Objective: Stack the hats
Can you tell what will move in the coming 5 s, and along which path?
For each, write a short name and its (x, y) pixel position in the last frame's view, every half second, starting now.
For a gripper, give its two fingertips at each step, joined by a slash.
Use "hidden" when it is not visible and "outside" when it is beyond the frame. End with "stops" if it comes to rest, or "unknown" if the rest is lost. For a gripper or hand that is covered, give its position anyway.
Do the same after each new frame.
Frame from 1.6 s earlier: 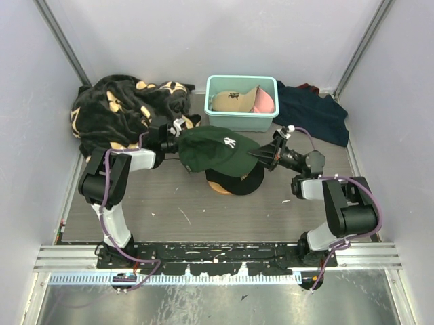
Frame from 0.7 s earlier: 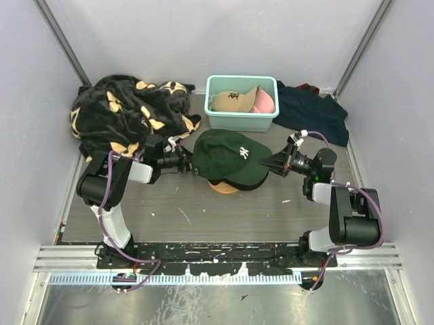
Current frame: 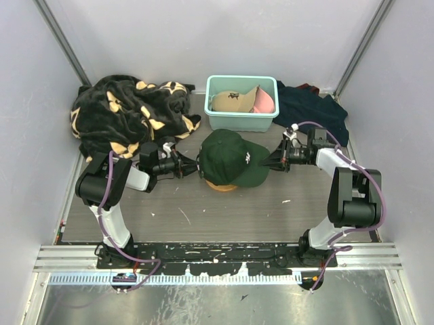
robot's left gripper: (203, 164)/(203, 164) (202, 164)/(202, 164) (182, 151)/(182, 146) (189, 149)/(191, 138) (191, 159)/(195, 150) (199, 157)/(202, 151) (201, 159)/(201, 159) (200, 165)/(200, 165) (199, 168)/(200, 166) (196, 171)/(200, 164) (195, 169)/(200, 161)
robot's right gripper: (260, 165)/(260, 165) (259, 166)/(259, 166) (259, 167)/(260, 168) (259, 167)/(260, 168) (259, 167)/(260, 167) (260, 167)/(260, 167) (260, 166)/(260, 167) (262, 165)/(268, 169) (269, 136)/(275, 140) (255, 94)/(267, 95) (260, 96)/(276, 93)

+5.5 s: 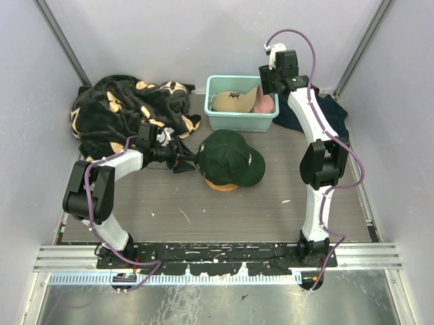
pink cap: (260, 102) (260, 102) (260, 103) (260, 103) (263, 100) (266, 90) (257, 64) (228, 73) (203, 90) (210, 104) (212, 111)
robot's left gripper: (195, 168)/(200, 160) (194, 165)/(198, 156) (194, 165)/(198, 156) (191, 175)/(195, 165) (192, 166)/(195, 154) (194, 156)/(196, 144) (181, 147)/(181, 135) (177, 144)/(177, 131) (177, 152)/(176, 139) (181, 155)/(180, 143) (192, 164)/(193, 153)
robot's right gripper: (266, 88)/(282, 83) (262, 92)/(277, 88) (259, 97)/(269, 94) (260, 94)/(261, 94) (265, 83)/(265, 82) (272, 69)/(272, 69) (281, 34)/(281, 34) (256, 51)/(257, 51) (237, 68)/(237, 69) (246, 84)/(247, 85) (249, 92)/(249, 92)

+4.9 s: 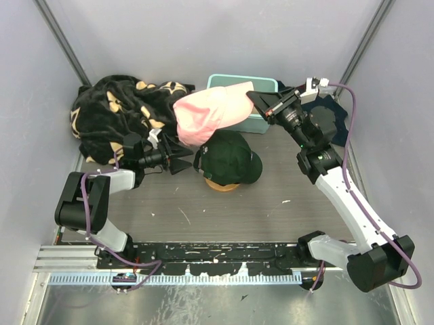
pink cap: (212, 111) (215, 113) (218, 121) (219, 136) (226, 146) (230, 148) (231, 152) stops
robot's left gripper: (192, 163)/(193, 151) (197, 163)/(199, 155) (199, 164)/(200, 160) (200, 161)/(200, 161) (201, 163)/(201, 163) (201, 162)/(201, 162) (202, 162)/(202, 162) (202, 164)/(202, 164) (202, 164)/(202, 164) (194, 157)/(194, 154) (195, 157)/(194, 151)
robot's right gripper: (249, 92)/(249, 93) (252, 95)/(252, 95) (253, 100)/(253, 100) (252, 115)/(252, 116) (265, 133)/(265, 133) (270, 140)/(270, 141) (269, 151)/(269, 152) (268, 148)/(268, 149) (268, 151)/(269, 151) (265, 148)/(266, 148) (265, 148)/(265, 148)

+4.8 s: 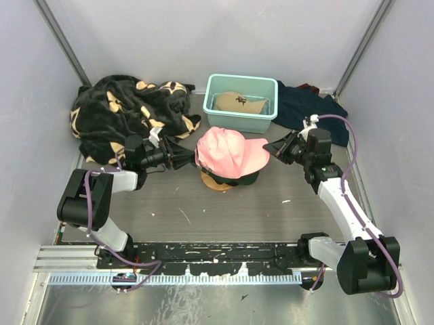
robot's left gripper: (194, 157)/(194, 151) (198, 160)/(198, 153) (200, 160)/(201, 157) (205, 165)/(205, 165) (201, 171)/(201, 171) stops
robot's right gripper: (265, 148)/(265, 148) (265, 148)/(265, 148) (265, 148)/(265, 148) (264, 149)/(265, 149) (263, 168)/(273, 173) (275, 156)/(282, 161) (267, 148)/(270, 155) (269, 144)/(271, 151) (268, 139)/(270, 145) (259, 142)/(260, 144) (259, 144)/(260, 144)

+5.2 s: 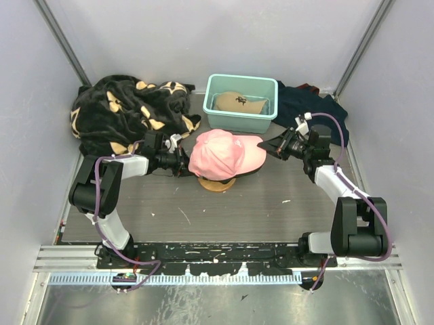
robot's left gripper: (202, 172)/(202, 172) (202, 171)/(202, 171) (202, 171)/(202, 171) (197, 166)/(200, 161) (198, 158)/(199, 152) (194, 152)/(194, 145) (184, 157)/(184, 150) (177, 155)/(178, 146) (172, 151)/(172, 143) (171, 151)/(171, 143) (168, 152)/(168, 143)
robot's right gripper: (260, 146)/(260, 147) (261, 151)/(262, 151) (261, 152)/(266, 155) (264, 152)/(270, 155) (262, 149)/(268, 153) (259, 149)/(265, 152) (259, 133)/(267, 137) (258, 101)/(268, 105) (258, 87)/(269, 93) (259, 103)/(270, 110) (259, 98)/(268, 105)

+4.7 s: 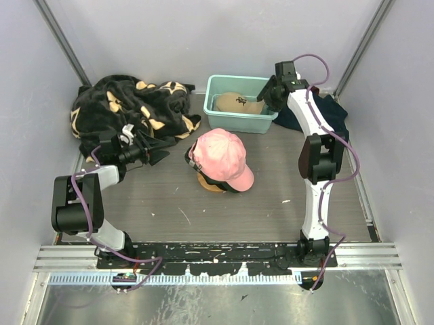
tan cap: (239, 104) (239, 105) (238, 105) (239, 105) (240, 105) (240, 105) (238, 106) (238, 101) (239, 84) (240, 78) (240, 87)
robot's left gripper: (169, 152)/(169, 143) (166, 153)/(167, 144) (166, 154)/(167, 146) (166, 154)/(167, 145) (166, 154)/(167, 145) (166, 155)/(167, 146) (166, 154)/(167, 145) (166, 153)/(167, 145) (166, 150)/(167, 142) (175, 152)/(176, 144) (186, 158)/(189, 149)
robot's right gripper: (258, 101)/(268, 108) (255, 104)/(263, 110) (254, 105)/(261, 110) (261, 102)/(269, 107) (263, 100)/(271, 105) (262, 100)/(270, 105) (262, 104)/(264, 106) (261, 99)/(261, 99) (267, 67)/(268, 68) (278, 71)/(278, 72) (277, 82)/(277, 83)

